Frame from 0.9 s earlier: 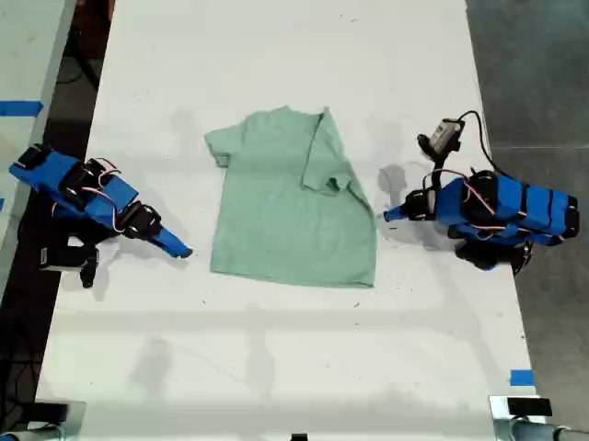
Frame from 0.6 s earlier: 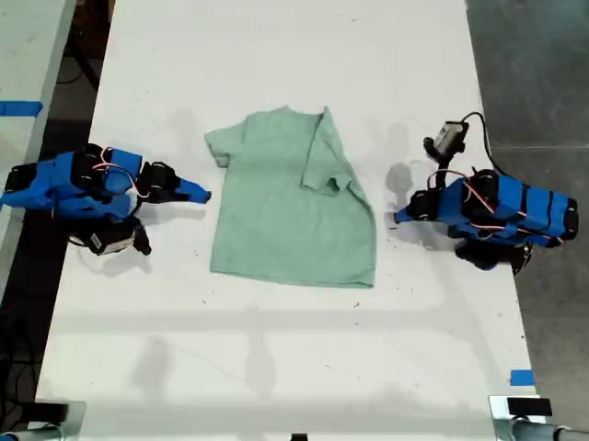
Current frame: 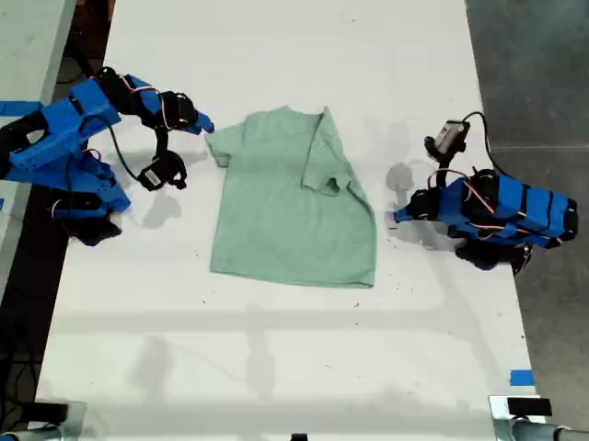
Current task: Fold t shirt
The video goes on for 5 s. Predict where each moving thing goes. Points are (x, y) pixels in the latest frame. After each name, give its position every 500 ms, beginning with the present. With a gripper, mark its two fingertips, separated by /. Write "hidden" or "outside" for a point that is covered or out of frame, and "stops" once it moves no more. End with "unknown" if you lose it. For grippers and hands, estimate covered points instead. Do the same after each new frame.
robot's left gripper: (206, 127)/(211, 126) (210, 133)/(222, 133) (216, 130)/(217, 130) (272, 148)/(273, 148) (293, 170)/(305, 172) (243, 122)/(243, 122) (208, 186)/(208, 186) (204, 191)/(204, 190) stops

